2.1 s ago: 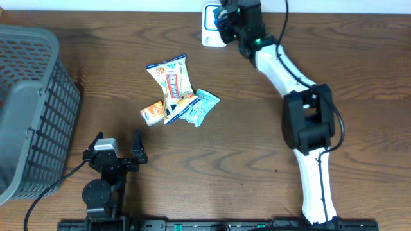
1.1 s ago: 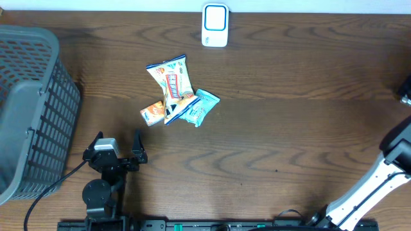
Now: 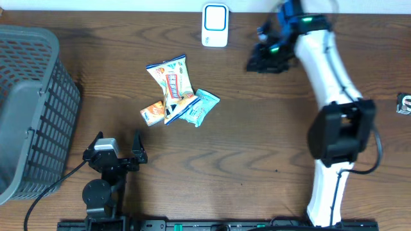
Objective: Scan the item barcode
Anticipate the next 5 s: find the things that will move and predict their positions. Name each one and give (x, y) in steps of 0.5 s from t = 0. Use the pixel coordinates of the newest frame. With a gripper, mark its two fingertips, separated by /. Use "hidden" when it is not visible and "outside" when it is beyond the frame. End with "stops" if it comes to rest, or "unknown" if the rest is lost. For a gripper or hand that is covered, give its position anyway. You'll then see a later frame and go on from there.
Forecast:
cream snack bag with blue edges: (173, 88) (173, 88) (173, 88) (178, 89) (189, 93) (193, 90) (200, 76) (209, 55) (219, 34) (222, 21) (292, 26)
teal wipes packet: (199, 107) (199, 107) (199, 107) (204, 111) (209, 115) stops
robot's right gripper: (246, 68)/(257, 70) (171, 83)/(194, 67) (156, 94)/(179, 79) (181, 93)/(181, 93) (195, 98)/(195, 98) (193, 90)/(193, 90) (196, 108)/(196, 108) (216, 94)/(216, 93) (227, 36)/(227, 35) (229, 20)/(229, 19) (286, 22)/(287, 22)

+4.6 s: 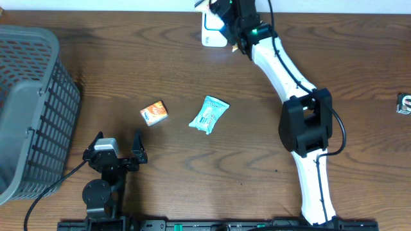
cream snack bag with blue edges: (223, 19) (309, 28) (385, 57) (396, 72) stops
teal wipes packet: (209, 115) (209, 115) (209, 115) (209, 115) (209, 115) (210, 115) (210, 117) (215, 115) (221, 112) (221, 112) (217, 109)
robot's right gripper: (232, 17)/(232, 16) (316, 27)/(317, 27) (399, 66)/(403, 67) (367, 38)/(397, 48) (232, 70)/(256, 77) (197, 98)/(226, 104) (202, 115)/(222, 112) (212, 101)/(233, 83) (217, 113)/(234, 105) (229, 115)/(232, 114) (219, 107)/(220, 107)

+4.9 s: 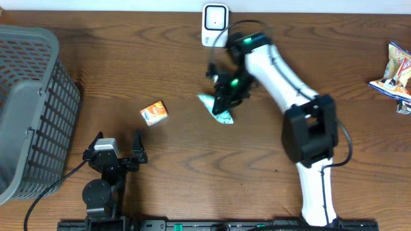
teal wipes packet: (216, 109) (221, 110) (222, 116) (225, 84) (231, 41) (231, 33) (296, 43) (356, 69) (363, 77) stops
robot's right gripper: (217, 111)/(217, 111) (221, 115)/(221, 115) (222, 123)/(222, 122) (220, 88)/(220, 87) (234, 33)/(235, 32) (229, 22)/(230, 21) (290, 43)/(291, 43) (367, 70)/(382, 72) (263, 41)/(289, 47) (157, 109)/(176, 97) (152, 116)/(167, 107)

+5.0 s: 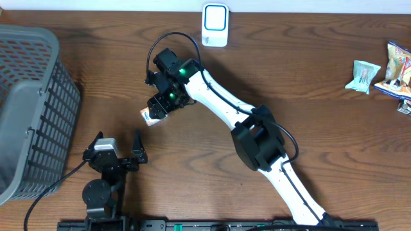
orange tissue pack: (154, 114) (153, 118) (187, 117) (201, 94) (207, 96) (202, 64) (202, 21) (207, 11) (240, 19) (302, 46) (341, 63)
robot's right gripper: (152, 116)/(167, 107) (161, 117)/(161, 117) (193, 112)/(193, 112) (201, 89)/(201, 89) (216, 94)/(216, 94) (202, 59)/(202, 59) (206, 20)/(206, 20) (213, 20)/(213, 20) (249, 14)/(249, 14) (341, 46)/(341, 46) (346, 45)/(373, 64)

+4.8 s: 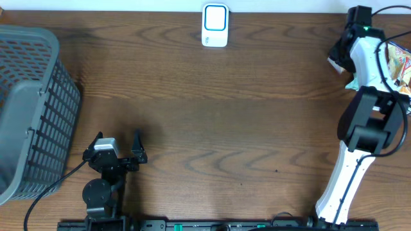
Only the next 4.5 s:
robot's right gripper: (342, 56)/(354, 65) (360, 35)/(394, 59) (361, 90)/(403, 116) (352, 104)/(397, 118) (325, 121)/(362, 129) (310, 129)/(346, 133) stops

